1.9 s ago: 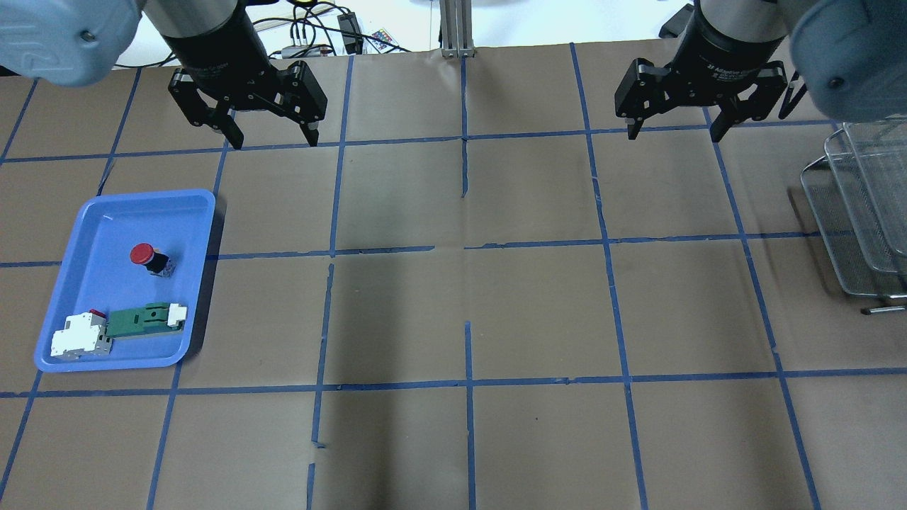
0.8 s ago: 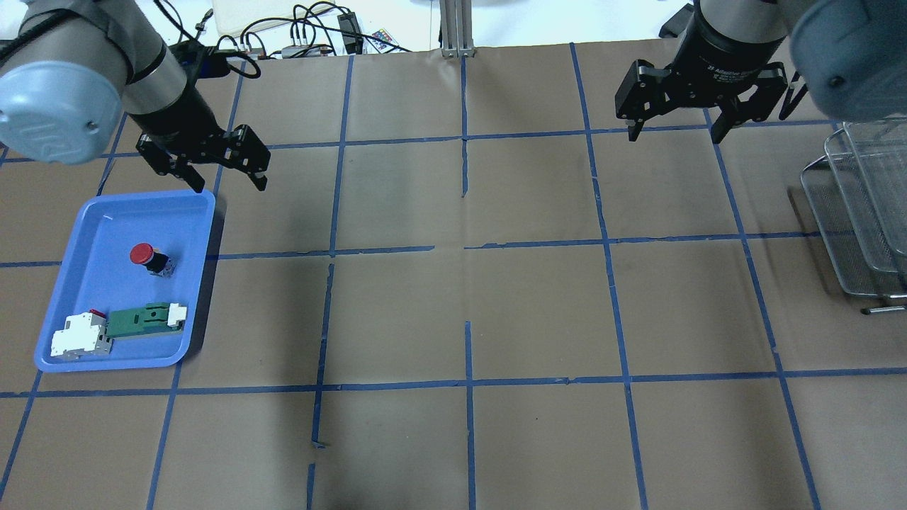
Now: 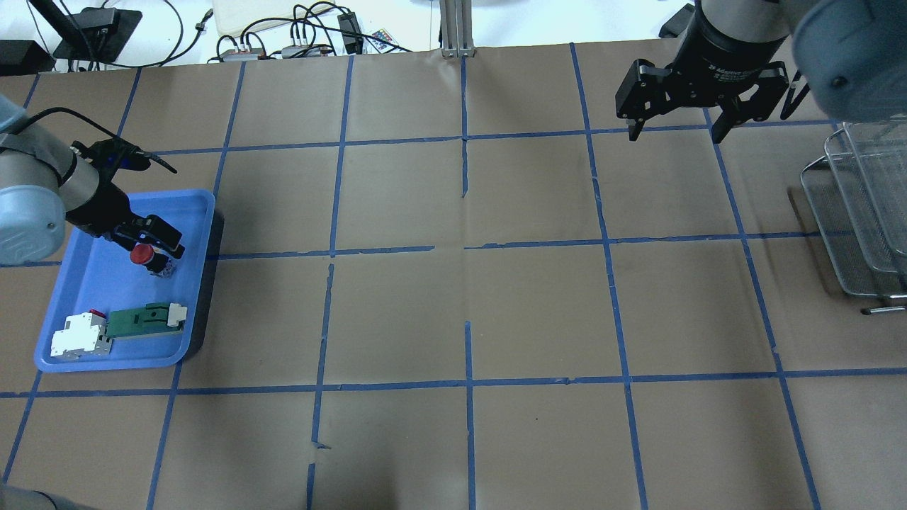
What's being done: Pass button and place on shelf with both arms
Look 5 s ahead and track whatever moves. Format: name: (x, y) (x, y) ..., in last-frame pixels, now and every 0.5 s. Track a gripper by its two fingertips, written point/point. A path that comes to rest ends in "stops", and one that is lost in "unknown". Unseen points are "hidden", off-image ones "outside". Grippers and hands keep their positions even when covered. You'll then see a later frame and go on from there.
red push button: (150, 259) (151, 260) (151, 260) (157, 258) (168, 253) (205, 243) (276, 221) (425, 171) (509, 140) (522, 136) (524, 138)
robot's left gripper: (139, 245)/(183, 252) (122, 252)/(164, 260) (123, 248)/(164, 256) (140, 255)/(160, 259) (149, 251)/(167, 255) (202, 235)/(218, 234) (310, 209)/(324, 196) (453, 172)/(465, 146) (494, 138)/(505, 105) (504, 145)/(517, 112) (506, 148)/(519, 114)
robot's right gripper: (636, 134)/(712, 136) (635, 134)/(712, 136) (635, 136)/(711, 138) (635, 142)/(712, 144) (635, 146)/(711, 148) (633, 139)/(710, 141) (633, 141)/(709, 143) (642, 139)/(719, 133) (605, 147)/(667, 124) (632, 175)/(673, 120) (617, 197)/(638, 122)

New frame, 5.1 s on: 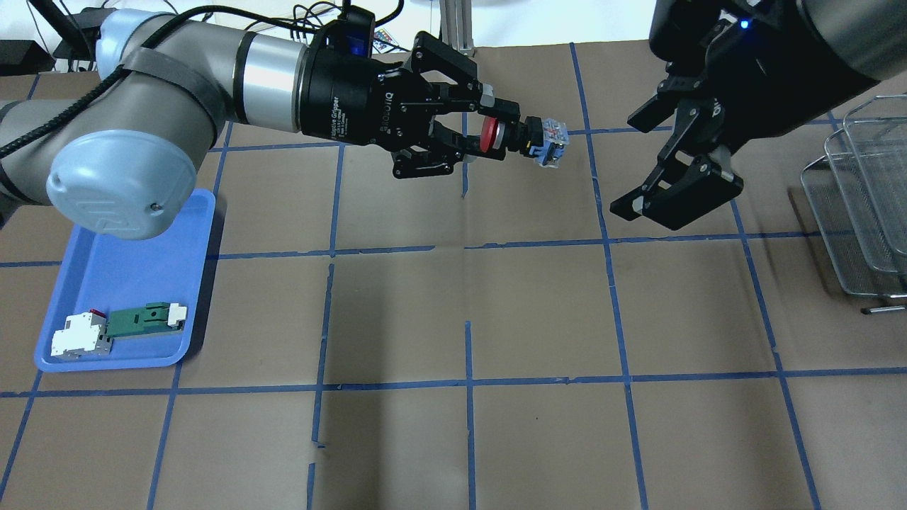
red push button: (524, 139) (525, 139) (528, 142) (542, 150) (548, 152) (549, 151) (583, 148) (636, 144) (796, 122) (898, 127) hidden
robot's left gripper: (506, 148)/(519, 114) (507, 148)/(519, 114) (510, 152)/(523, 118) (527, 162)/(543, 129) (531, 164)/(547, 130) (531, 165)/(548, 130) (512, 182)/(545, 110) (465, 207)/(513, 149) (375, 232)/(442, 205) (280, 221)/(355, 218) (255, 212)/(331, 211)
robot's right gripper: (618, 210)/(634, 130) (607, 211)/(617, 129) (574, 196)/(585, 117) (567, 193)/(579, 118) (560, 200)/(571, 127) (559, 187)/(564, 154) (559, 189)/(564, 156) (645, 177)/(652, 149) (831, 139)/(840, 114) outside outside

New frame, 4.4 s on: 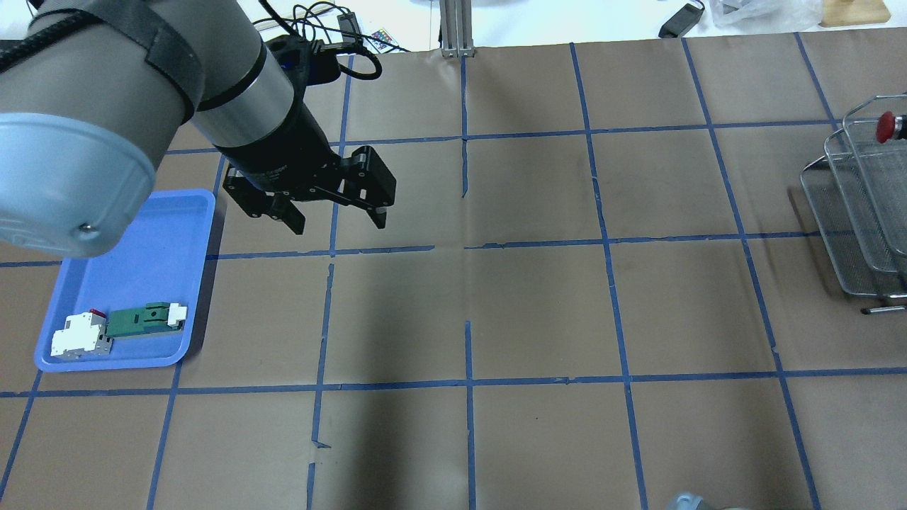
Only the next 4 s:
robot's left gripper: (287, 223)/(362, 219) (256, 212)/(332, 212) stops
robot's right gripper: outside outside outside outside (819, 186)/(866, 145) (675, 211)/(745, 176) (620, 165)/(700, 152) (625, 143)/(706, 136) (634, 153)/(713, 145)

